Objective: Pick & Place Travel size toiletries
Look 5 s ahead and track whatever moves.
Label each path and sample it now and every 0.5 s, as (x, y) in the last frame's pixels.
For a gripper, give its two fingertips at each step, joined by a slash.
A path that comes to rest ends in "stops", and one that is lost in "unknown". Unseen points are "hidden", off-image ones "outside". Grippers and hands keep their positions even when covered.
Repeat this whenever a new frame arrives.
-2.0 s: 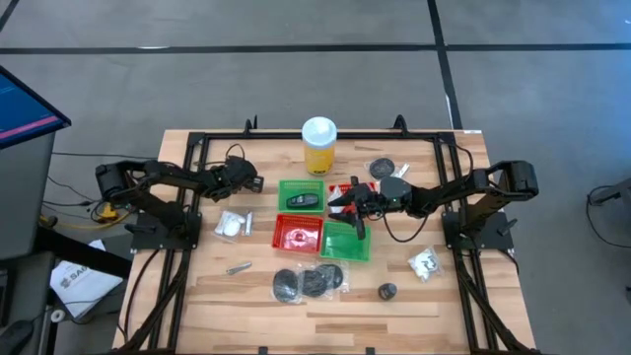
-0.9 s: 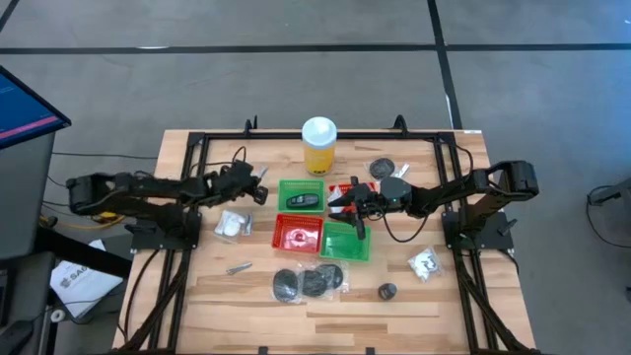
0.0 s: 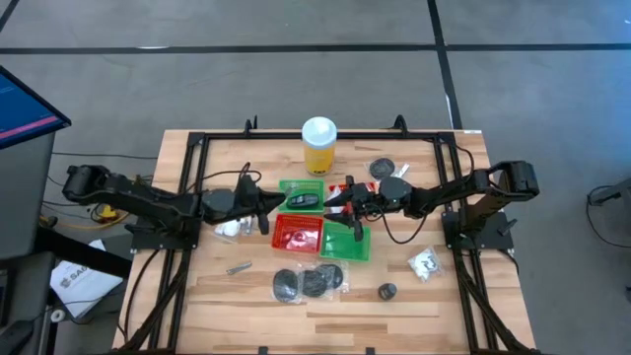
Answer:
small silver tube: (289, 191) (308, 200) (322, 203) (329, 205) (329, 206) (332, 209) (344, 226) (350, 234) (352, 240) (350, 246) (347, 248)
robot's left gripper: (285, 196)/(286, 197) (302, 203)/(303, 205) (316, 211)/(316, 213) (323, 213)/(323, 215) (323, 214)/(323, 216) (321, 212)/(322, 219) (306, 207)/(308, 216) stops
robot's right gripper: (323, 216)/(322, 206) (322, 216)/(321, 205) (322, 215)/(321, 205) (320, 213)/(319, 205) (320, 211)/(320, 208) (322, 214)/(322, 211) (338, 232)/(337, 229) (346, 244)/(346, 241) (348, 246)/(348, 243) (345, 244)/(345, 237) (347, 238)/(348, 231)

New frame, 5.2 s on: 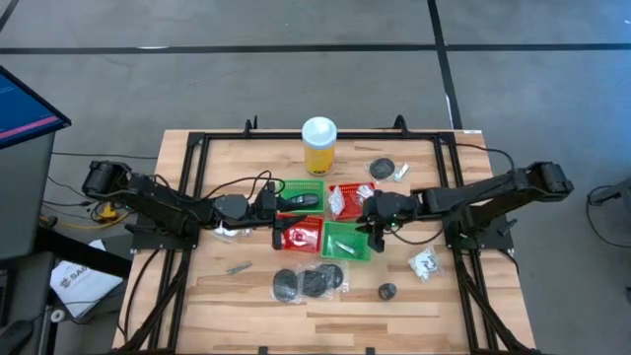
robot's right gripper: (355, 228)/(356, 222) (381, 196)/(385, 192) (396, 173)/(402, 171) (403, 168)/(409, 167) (404, 172)/(410, 171) (401, 171)/(409, 171) (398, 169)/(409, 170) (398, 174)/(408, 175) (405, 174)/(407, 174) stops

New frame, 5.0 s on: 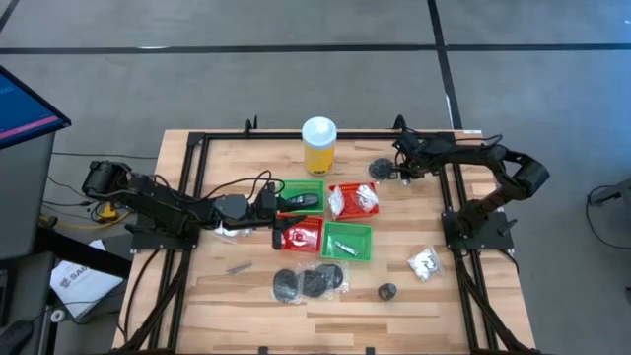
small silver tube: (404, 178) (398, 180) (391, 181) (383, 186) (372, 208) (361, 233) (352, 242) (348, 244) stops
robot's right gripper: (405, 177)/(407, 176) (401, 175)/(403, 174) (394, 177)/(396, 176) (385, 191)/(387, 190) (373, 212)/(374, 211) (362, 239)/(363, 237) (351, 246)/(351, 244) (351, 248)/(352, 243) (352, 250)/(352, 245) (354, 263)/(354, 257) (364, 275)/(364, 268)

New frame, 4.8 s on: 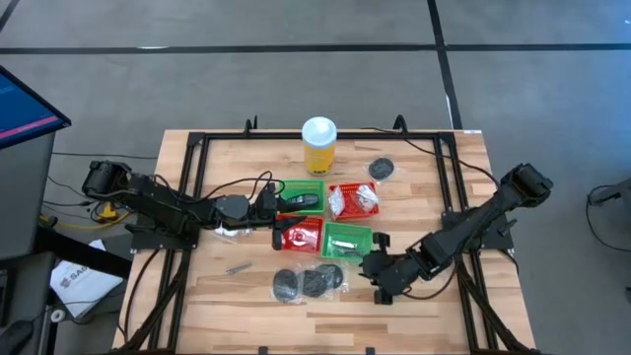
robot's right gripper: (359, 273)/(359, 267) (374, 284)/(374, 277) (384, 297)/(383, 290) (384, 301)/(383, 284) (386, 303)/(385, 279) (385, 301)/(385, 278) (378, 302)/(379, 280) (376, 302)/(377, 281) (377, 295)/(378, 285) stops

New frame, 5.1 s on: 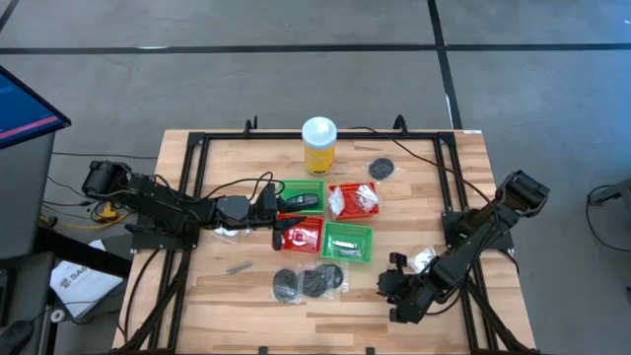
robot's right gripper: (377, 292)/(377, 285) (371, 284)/(372, 279) (365, 274)/(365, 273) (386, 266)/(387, 264) (388, 277)/(390, 264) (389, 278)/(392, 261) (389, 278)/(393, 262) (391, 282)/(394, 266) (392, 282)/(394, 268) (392, 281)/(393, 269) (390, 277)/(391, 264)

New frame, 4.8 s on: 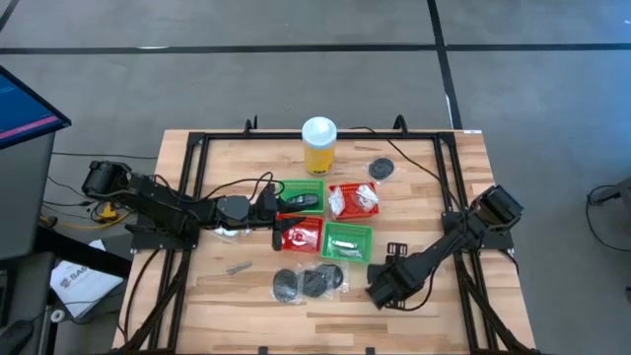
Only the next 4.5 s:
robot's left gripper: (305, 209)/(306, 218) (305, 209)/(306, 217) (305, 209)/(306, 217) (305, 210)/(306, 218) (305, 209)/(306, 217) (302, 204)/(304, 212) (284, 193)/(287, 201) (278, 189)/(281, 196) stops
robot's right gripper: (391, 280)/(392, 267) (384, 272)/(383, 259) (366, 260)/(364, 246) (341, 240)/(340, 227) (316, 219)/(315, 206) (308, 207)/(307, 195) (301, 209)/(300, 197) (299, 192)/(300, 181) stops

